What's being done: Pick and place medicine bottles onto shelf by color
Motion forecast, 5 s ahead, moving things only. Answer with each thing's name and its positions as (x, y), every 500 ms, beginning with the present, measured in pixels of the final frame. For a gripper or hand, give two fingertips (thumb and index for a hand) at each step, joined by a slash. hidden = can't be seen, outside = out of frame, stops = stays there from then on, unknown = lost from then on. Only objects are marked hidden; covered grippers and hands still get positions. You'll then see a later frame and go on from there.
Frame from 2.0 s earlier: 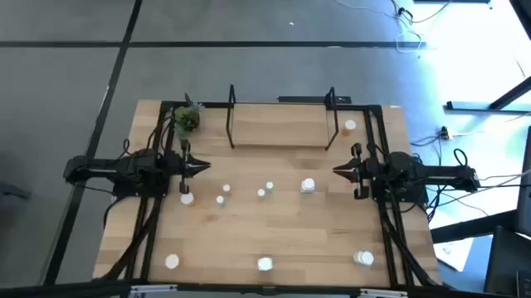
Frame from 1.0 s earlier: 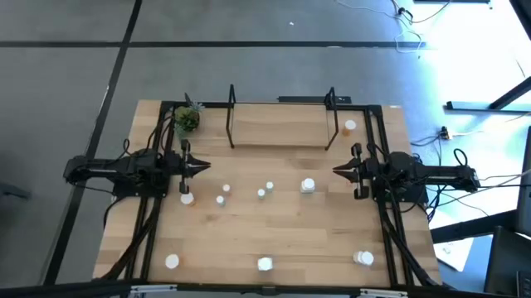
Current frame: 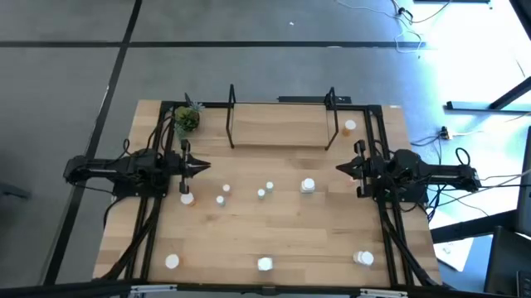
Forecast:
robot's right gripper: (336, 168)/(336, 167) (324, 168)/(324, 168) (321, 167)/(321, 166) (311, 170)/(311, 161) (312, 182)/(309, 171) (309, 186)/(307, 175) (309, 186)/(307, 175) (311, 186)/(308, 175) (310, 190)/(308, 175) stops

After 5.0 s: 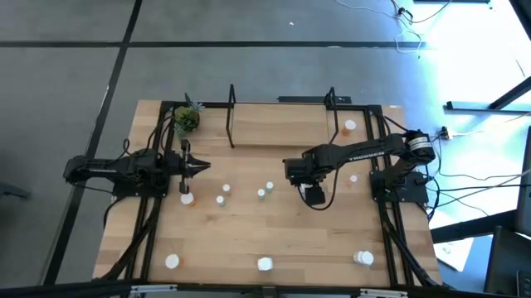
large white medicine bottle: (308, 186) (307, 186) (306, 186) (300, 169) (294, 138) (297, 117) (304, 110) hidden hidden hidden hidden
operator's hand: outside outside outside outside outside outside (334, 278)/(340, 268) (340, 275)/(344, 265) (341, 274)/(345, 264) (341, 270)/(345, 261) (341, 269)/(346, 259)
robot's left gripper: (211, 165)/(211, 166) (211, 165)/(211, 166) (211, 165)/(211, 166) (211, 165)/(211, 166) (211, 165)/(211, 166) (211, 165)/(211, 166) (209, 161)/(209, 162) (207, 155)/(208, 156) (208, 151)/(208, 152) (213, 151)/(213, 153) (213, 151)/(213, 153)
robot's right gripper: (310, 191)/(308, 177) (309, 192)/(308, 179) (309, 189)/(308, 180) (301, 179)/(300, 170) (296, 131)/(296, 121) (301, 119)/(301, 109) (309, 113)/(309, 104) stops

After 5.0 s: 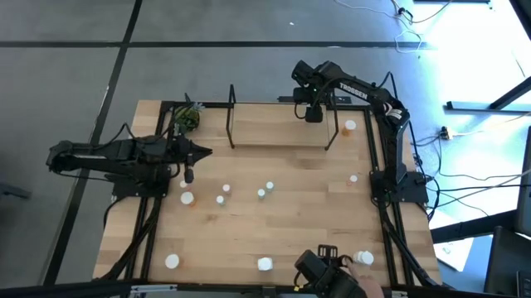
operator's hand: (341, 269)/(346, 259) (341, 275)/(350, 265) (340, 286)/(351, 276) outside outside outside outside outside outside outside outside
robot's left gripper: (213, 151)/(213, 153) (213, 151)/(213, 153) (213, 152)/(213, 153) (213, 158)/(213, 159) (214, 165)/(214, 167) (219, 171)/(219, 172) (224, 176)/(224, 177) stops
robot's right gripper: (312, 113)/(312, 103) (314, 110)/(315, 99) (310, 127)/(309, 116) (291, 168)/(286, 156) (280, 181)/(276, 169) (274, 190)/(270, 178) (273, 191)/(269, 179) (271, 191)/(267, 180) (271, 191)/(267, 180) (270, 193)/(266, 182) (269, 190)/(267, 185)

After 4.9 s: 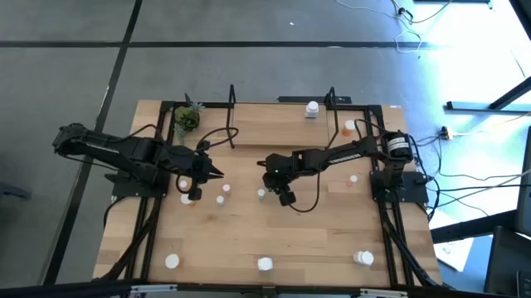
robot's right gripper: (269, 191)/(267, 184) (269, 187)/(268, 181) (265, 156)/(264, 150) (273, 128)/(274, 123) (281, 116)/(284, 111) (288, 111)/(292, 107) (290, 110)/(294, 106) (288, 113)/(292, 109) stops

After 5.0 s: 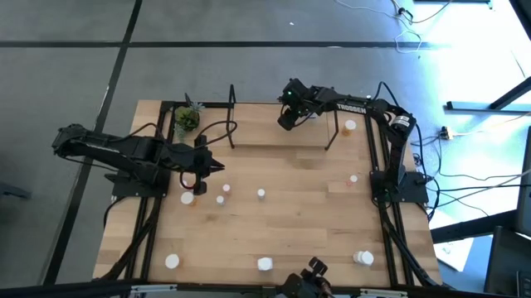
robot's left gripper: (225, 167)/(225, 169) (225, 167)/(225, 169) (225, 167)/(225, 169) (224, 169)/(224, 170) (223, 181)/(222, 183) (219, 172)/(220, 174) (219, 180)/(220, 182) (220, 181)/(220, 182) (217, 179)/(220, 183) (215, 170)/(225, 182) (213, 181)/(224, 195)
robot's right gripper: (288, 114)/(291, 110) (288, 114)/(293, 109) (288, 112)/(294, 105) (275, 115)/(280, 107) (270, 149)/(271, 138) (274, 181)/(274, 169) stops

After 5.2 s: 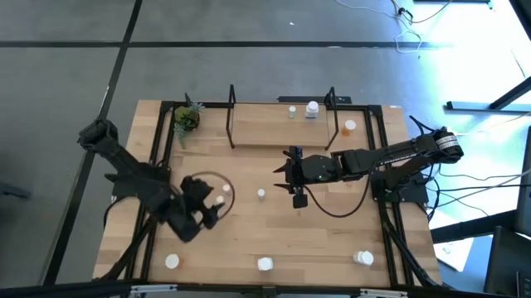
small green white-capped bottle: (221, 201) (221, 201) (221, 201) hidden (221, 201) (221, 201) (221, 201) hidden hidden hidden (210, 216)
robot's left gripper: (215, 190)/(225, 204) (214, 198)/(224, 214) (211, 184)/(223, 197) (211, 174)/(223, 186) (214, 175)/(225, 187) (219, 171)/(229, 183) (220, 179)/(227, 193) (224, 178)/(230, 193) (224, 178)/(229, 193) (224, 180)/(229, 193) (226, 182)/(228, 190)

